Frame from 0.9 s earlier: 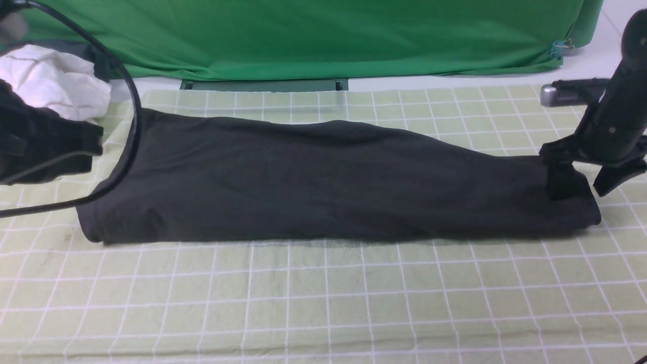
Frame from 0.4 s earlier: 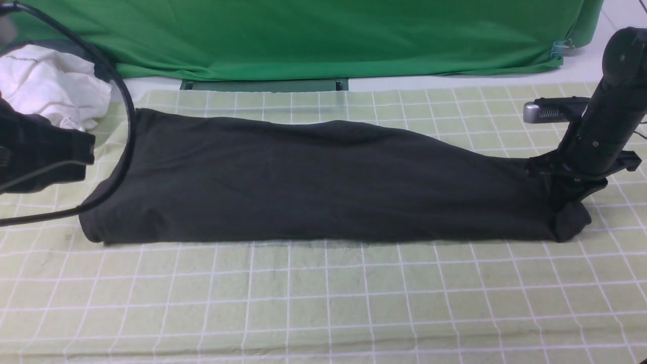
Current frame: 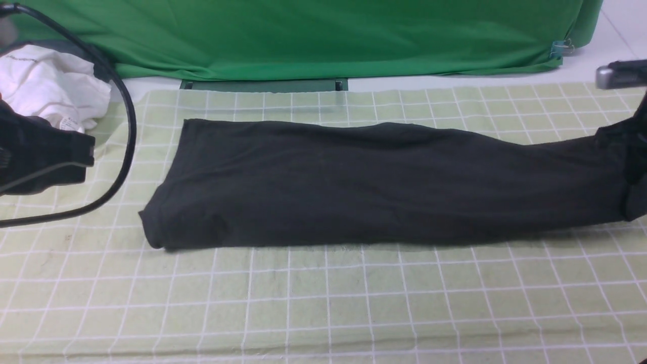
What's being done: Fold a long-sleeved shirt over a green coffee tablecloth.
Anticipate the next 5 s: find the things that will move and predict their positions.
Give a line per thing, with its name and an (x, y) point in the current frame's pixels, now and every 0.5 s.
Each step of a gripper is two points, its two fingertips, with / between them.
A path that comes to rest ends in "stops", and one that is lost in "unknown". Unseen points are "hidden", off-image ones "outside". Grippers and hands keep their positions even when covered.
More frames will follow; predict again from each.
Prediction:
dark long-sleeved shirt: (374, 185) (349, 182) (293, 179) (287, 182) (282, 185) stops
robot's left gripper: (72, 169)/(74, 169) (73, 169)/(75, 169) (81, 163)/(83, 163) (83, 162)/(85, 162) (84, 160)/(86, 160) (179, 168)/(180, 168) (176, 220)/(177, 220) (176, 224)/(177, 224) (121, 167)/(123, 167) (47, 266)/(48, 266) (50, 288)/(52, 289)
robot's right gripper: (629, 178)/(633, 178) (503, 102)/(507, 102) (286, 93)/(290, 93) (189, 137)/(202, 138) (194, 139)/(218, 137) (351, 112)/(351, 111) (375, 200)/(375, 199) (382, 207)/(382, 207) (460, 32)/(460, 32) outside outside

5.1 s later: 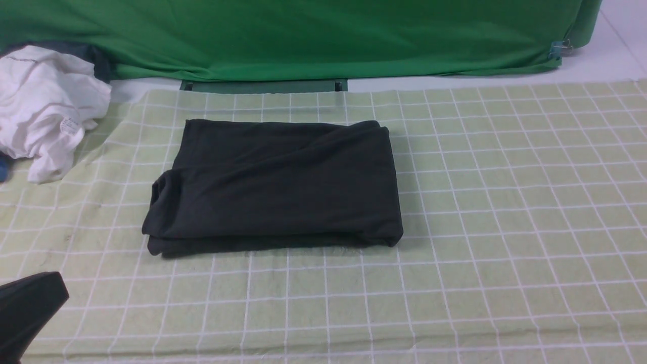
robot's left gripper: (51, 289)/(52, 289) (50, 288)/(51, 289) (46, 288)/(47, 288) outside/(2, 251) (40, 307)/(41, 308) (32, 307)/(34, 307) stops

